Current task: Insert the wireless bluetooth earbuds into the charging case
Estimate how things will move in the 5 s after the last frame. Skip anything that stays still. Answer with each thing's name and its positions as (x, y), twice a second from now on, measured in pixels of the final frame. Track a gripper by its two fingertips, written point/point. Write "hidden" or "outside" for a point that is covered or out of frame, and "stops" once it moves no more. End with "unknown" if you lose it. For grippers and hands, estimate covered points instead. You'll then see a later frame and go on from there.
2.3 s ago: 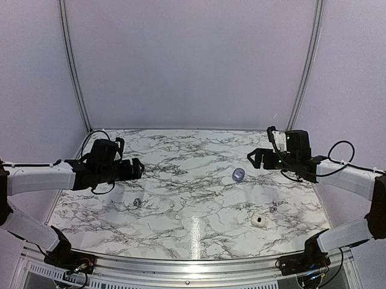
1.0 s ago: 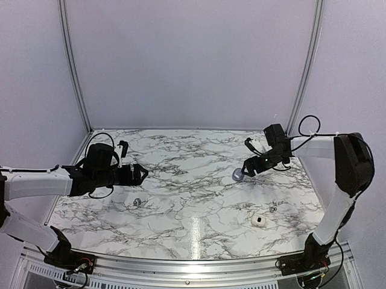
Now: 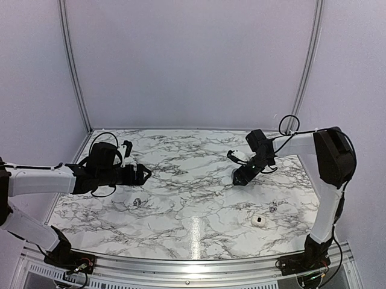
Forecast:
purple earbud charging case: (238, 175) (237, 175) (224, 175) (213, 174) stops
robot's right gripper: (234, 184)/(243, 175) (233, 182)/(243, 173) (227, 181)/(233, 174) (195, 181)/(201, 173) (223, 167)/(235, 160) (263, 193)/(275, 193) (272, 205)/(282, 207) (271, 207)/(280, 209) (269, 207)/(277, 208) (267, 206)/(271, 206) (231, 197)/(235, 197)

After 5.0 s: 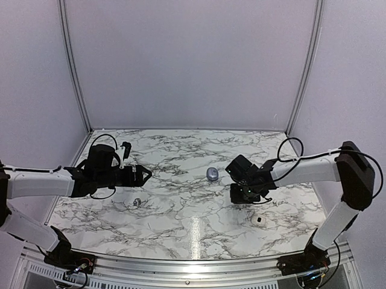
purple earbud charging case: (212, 174) hidden hidden (212, 174) hidden hidden (201, 163) (172, 148) (168, 153) stops
robot's left gripper: (133, 174)/(151, 174) (122, 170)/(140, 167) (116, 171)/(135, 168) (115, 170)/(135, 166) (116, 169)/(135, 165) (116, 169)/(136, 165) (126, 168)/(145, 166) (152, 167)/(172, 170) (153, 160)/(172, 161) (159, 159)/(172, 159) (164, 161)/(170, 161)
robot's right gripper: (236, 199)/(240, 199) (175, 202)/(178, 201) (163, 202)/(178, 192) (209, 168)/(225, 162) (206, 181)/(222, 175) (203, 175)/(213, 171) (194, 158)/(204, 157) (165, 142)/(175, 146) (161, 151)/(170, 156) stops

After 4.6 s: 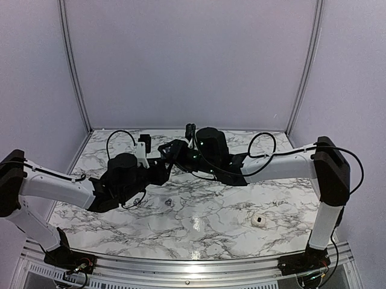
purple earbud charging case: (166, 153) (165, 155) (164, 158) (163, 166) (170, 178) (174, 185) (179, 192) (181, 194) (182, 194) (187, 198) (188, 200)
robot's left gripper: (161, 159)/(172, 160) (162, 161)/(169, 161) (158, 164)/(164, 165) (161, 172)/(166, 175) (165, 185)/(168, 191) (172, 196)/(174, 202) (176, 199)/(177, 205) (178, 198)/(179, 204) (176, 186)/(180, 201) (179, 190)/(186, 204) (178, 188)/(184, 200)
robot's right gripper: (159, 150)/(167, 156) (158, 152)/(168, 159) (164, 147)/(178, 155) (188, 148)/(203, 135) (202, 186)/(204, 162) (189, 203)/(186, 186) (184, 206)/(181, 194) (183, 204)/(181, 198) (185, 200)/(183, 194) (189, 207)/(188, 202) (189, 206)/(189, 201)

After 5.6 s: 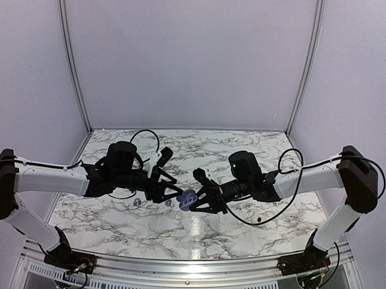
purple earbud charging case: (188, 200) (196, 199) (202, 197) (202, 197) (203, 197) (203, 199) (203, 200) (203, 201) stops
silver-purple earbud 2: (169, 202) (169, 202) (169, 202) (170, 203) (171, 204) hidden hidden (156, 204) stops
robot's left gripper: (175, 182)/(182, 192) (160, 184)/(169, 192) (157, 192)/(166, 195) (160, 195)/(168, 197) (167, 199)/(174, 202) (168, 200)/(172, 202) (165, 197)/(170, 200) (144, 199)/(152, 201) (128, 194)/(134, 196) (131, 201)/(137, 203) (132, 194)/(140, 196)
robot's right gripper: (190, 209)/(190, 203) (202, 207)/(202, 201) (205, 206)/(205, 200) (205, 205)/(205, 199) (205, 205)/(205, 199) (205, 207)/(206, 201) (205, 209)/(205, 203) (205, 210)/(205, 204) stops

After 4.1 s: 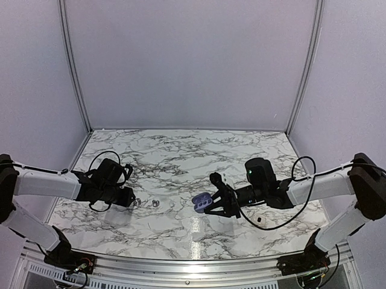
silver-purple earbud 1: (138, 202) (141, 201) (145, 199) hidden hidden hidden hidden hidden hidden hidden (139, 207)
robot's left gripper: (128, 197)/(134, 198) (132, 201)/(138, 203) (133, 192)/(141, 194) (141, 190)/(148, 193) (142, 200)/(149, 201) (141, 196)/(147, 197) (146, 194)/(153, 196) (145, 200)/(151, 201) (142, 201)/(147, 202) (139, 206)/(144, 207) (135, 200)/(141, 201)

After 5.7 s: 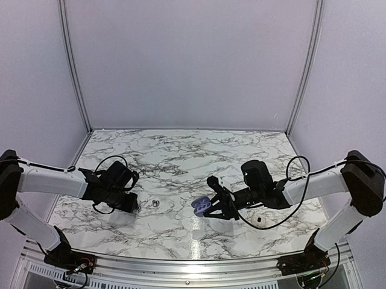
purple earbud charging case: (201, 206) (201, 205) (195, 196) (194, 187) (195, 177) (194, 179) stops
silver-purple earbud 1: (138, 208) (138, 208) (148, 193) (168, 185) (190, 179) (194, 180) stops
robot's left gripper: (132, 205)/(136, 206) (134, 207)/(137, 208) (142, 194)/(144, 195) (164, 180)/(167, 181) (185, 179)/(188, 181) (189, 179)/(192, 180) (191, 179)/(194, 181) (194, 178)/(196, 180) (191, 178)/(194, 179) (188, 178)/(196, 181) (186, 179)/(196, 183)
robot's right gripper: (205, 214)/(204, 209) (204, 214)/(204, 208) (195, 210)/(196, 202) (195, 194)/(197, 186) (193, 188)/(196, 181) (191, 191)/(195, 185) stops

